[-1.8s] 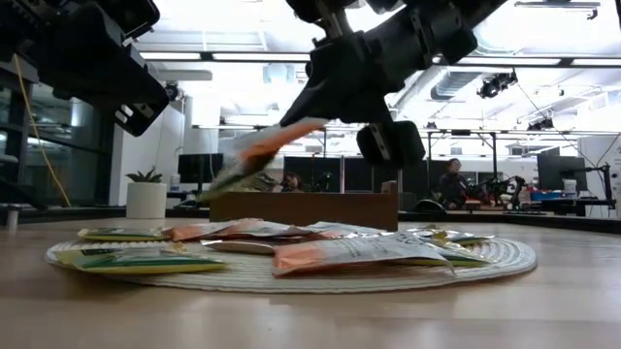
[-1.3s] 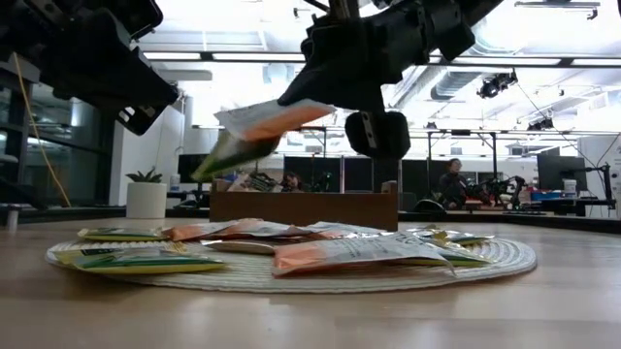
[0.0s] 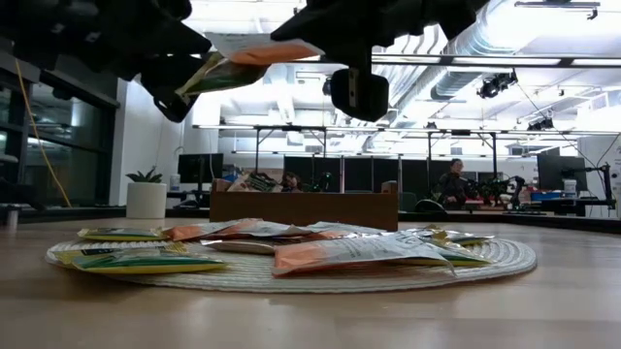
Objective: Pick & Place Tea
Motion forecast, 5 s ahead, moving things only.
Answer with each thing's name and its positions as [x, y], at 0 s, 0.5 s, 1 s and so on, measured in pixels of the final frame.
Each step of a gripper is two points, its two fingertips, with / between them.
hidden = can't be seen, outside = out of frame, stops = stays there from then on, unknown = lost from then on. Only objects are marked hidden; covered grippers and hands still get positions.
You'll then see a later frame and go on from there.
white and orange tea packet: [264, 49] [260, 42] [257, 38] [255, 37] [254, 36] [257, 51] [252, 47] [259, 51] [264, 60] [262, 61] [257, 56]
green and yellow tea packet: [222, 74] [217, 66] [213, 62] [215, 64] [215, 65] [222, 76] [226, 67] [234, 61] [233, 61] stops
robot's left gripper: [221, 44]/[206, 15] [221, 42]/[205, 12] [229, 21]/outside [224, 15]/[218, 1] [220, 7]/[220, 7] [225, 12]/[225, 12] [230, 5]/[230, 5] [238, 11]/[238, 11] [235, 4]/[235, 4] [232, 23]/[221, 0] [237, 53]/[224, 18]
robot's right gripper: [272, 36]/[272, 37] [267, 28]/[267, 28] [266, 30]/[266, 30] [264, 26]/[264, 26] [264, 26]/[264, 26] [264, 19]/[265, 31] [266, 27]/[266, 31] [269, 34]/[269, 35] [281, 45]/[281, 46] [274, 44]/[274, 44] [269, 42]/[269, 42]

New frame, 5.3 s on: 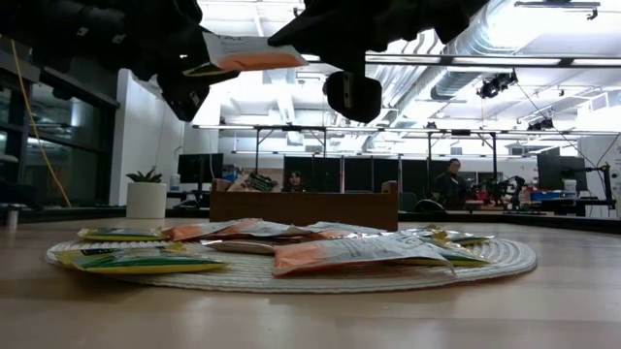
white and orange tea packet: [254, 52] [251, 48] [245, 136] [243, 228] stops
green and yellow tea packet: [228, 59] [233, 54] [242, 49] [252, 50] [269, 81] [280, 124] [307, 135] [333, 134] [334, 128] [335, 128] [340, 135]
robot's left gripper: [237, 43]/[229, 20] [232, 14]/[232, 14] [235, 15]/[234, 15] [247, 17]/[247, 17] [259, 46]/[259, 46] [272, 91]/[272, 91] [320, 105]/[320, 105] [325, 100]/[325, 100] stops
robot's right gripper: [269, 42]/[269, 42] [266, 38]/[266, 38] [262, 23]/[266, 48] [264, 29]/[269, 57] [308, 109]/[317, 130] [328, 115]/[338, 134] [362, 55]/[370, 72] [361, 70]/[366, 84] [356, 95]/[357, 105] [343, 113]/[343, 120] [347, 120]/[347, 120]

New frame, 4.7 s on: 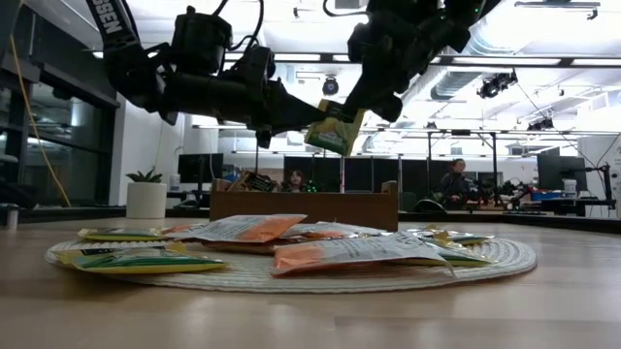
white and orange tea packet: [244, 229] [244, 229] [244, 229] [244, 229] [244, 229] [244, 229] [244, 229] [244, 229] [241, 229] [236, 229] [226, 229]
green and yellow tea packet: [335, 128] [343, 139] [351, 150] [358, 175] [367, 185] [365, 192] stops
green and yellow tea packet: [452, 238] [452, 238] [452, 238] [452, 238] [452, 238] [452, 238] [452, 238] [452, 238] [450, 238] [446, 238] [439, 237]
green and yellow tea packet: [139, 260] [139, 260] [139, 260] [139, 260] [139, 260] [139, 260] [139, 260] [139, 260] [135, 260] [124, 259] [109, 258]
round woven placemat: [291, 260] [291, 260] [291, 260] [291, 260] [291, 260] [291, 260] [291, 260] [291, 260] [289, 260] [285, 259] [276, 258]
robot's left gripper: [325, 98]/[325, 98] [325, 100]/[325, 99] [326, 89]/[325, 70] [315, 57]/[308, 33] [292, 33]/[284, 8] [271, 21]/outside [257, 23]/outside [253, 22]/outside [245, 19]/outside stops
robot's right gripper: [341, 111]/[341, 113] [350, 125]/[350, 125] [360, 136]/[360, 136] [364, 157]/[364, 157] [372, 175]/[372, 175] [367, 171]/[367, 173] [365, 150]/[366, 156] [396, 115]/[401, 128] [426, 170]/[438, 188] [426, 209]/[445, 231] [417, 215]/[436, 238]

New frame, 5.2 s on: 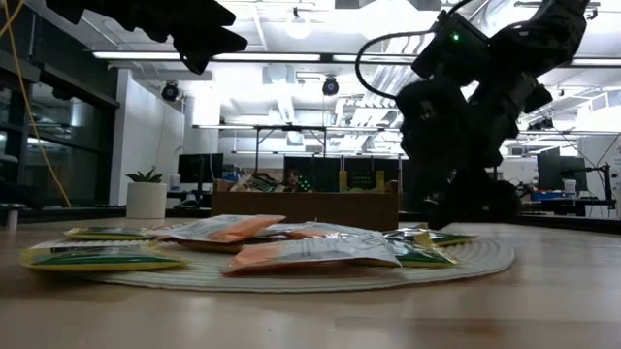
green and yellow tea packet: [436, 237] [436, 237] [436, 237] [435, 237] [431, 238] [431, 238] [431, 238] [428, 238] [424, 238] [407, 209] [380, 162]
robot's right gripper: [408, 206]/[427, 230] [407, 203]/[425, 228] [404, 202]/[423, 227] [404, 202]/[423, 227] [405, 201]/[426, 227] [407, 203]/[431, 229] [407, 205]/[432, 231] [405, 220]/[430, 245] [424, 240]/[424, 240] [406, 212]/[406, 212] [388, 138]/[388, 138]

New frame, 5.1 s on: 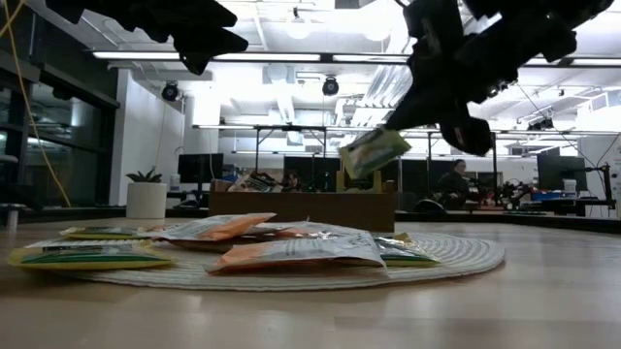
green and yellow tea packet: [375, 152] [364, 144] [358, 150] [358, 174] [356, 188] [357, 189] hidden hidden hidden hidden hidden
robot's left gripper: [245, 21]/outside [245, 22]/outside [245, 22]/outside [245, 22]/outside [245, 23]/outside [245, 23]/outside [243, 26]/outside [230, 32]/[215, 3] [151, 58]/[120, 26] [76, 71]/[22, 42] [30, 113]/outside
robot's right gripper: [385, 128]/[385, 128] [372, 113]/[372, 113] [371, 123]/[371, 123] [363, 151]/[363, 151] [366, 165]/[366, 165] [366, 167]/[369, 169] [361, 127]/[368, 136] [353, 56]/[356, 68] [324, 51]/[328, 66] [236, 71]/[241, 78] [147, 133]/[147, 133]

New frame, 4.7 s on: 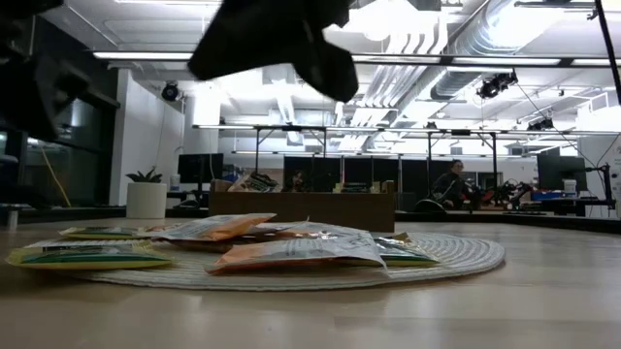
green and yellow tea packet: [89, 255] [89, 255] [89, 255] [89, 255] [77, 254] [77, 252] [73, 249] [64, 242] [64, 219] [144, 124] [198, 52]
robot's left gripper: [42, 106]/outside [29, 127]/outside [30, 151]/outside [44, 148]/outside [42, 146]/outside [13, 195]/outside [30, 203]/outside outside outside [80, 84]/[80, 84] [163, 25]/[163, 25]
robot's right gripper: [190, 76]/[190, 76] [110, 145]/[110, 145] [66, 208]/[66, 208] [55, 226]/[55, 226] [83, 271]/[83, 271] [89, 271]/[89, 271] [87, 271]/[87, 271] [87, 270]/[87, 270] [69, 163]/[69, 163] outside outside

